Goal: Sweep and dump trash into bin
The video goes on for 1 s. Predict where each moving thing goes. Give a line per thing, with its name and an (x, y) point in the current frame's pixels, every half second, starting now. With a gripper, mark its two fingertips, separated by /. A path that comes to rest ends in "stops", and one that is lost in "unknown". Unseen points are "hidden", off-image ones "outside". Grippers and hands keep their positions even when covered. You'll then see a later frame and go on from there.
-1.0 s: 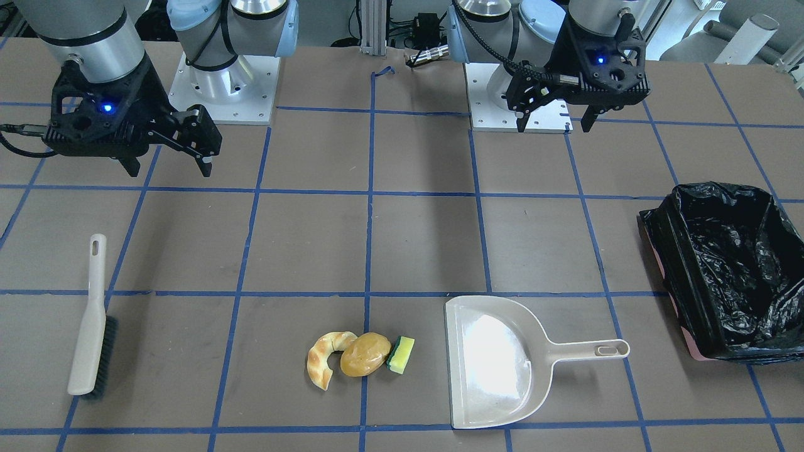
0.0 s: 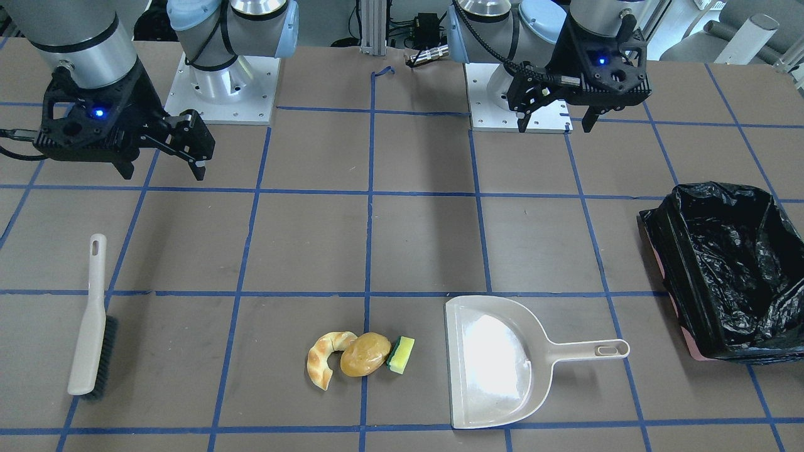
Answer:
robot's right gripper: (199, 177)/(134, 176) (140, 180)/(71, 183) (82, 195)/(11, 204)

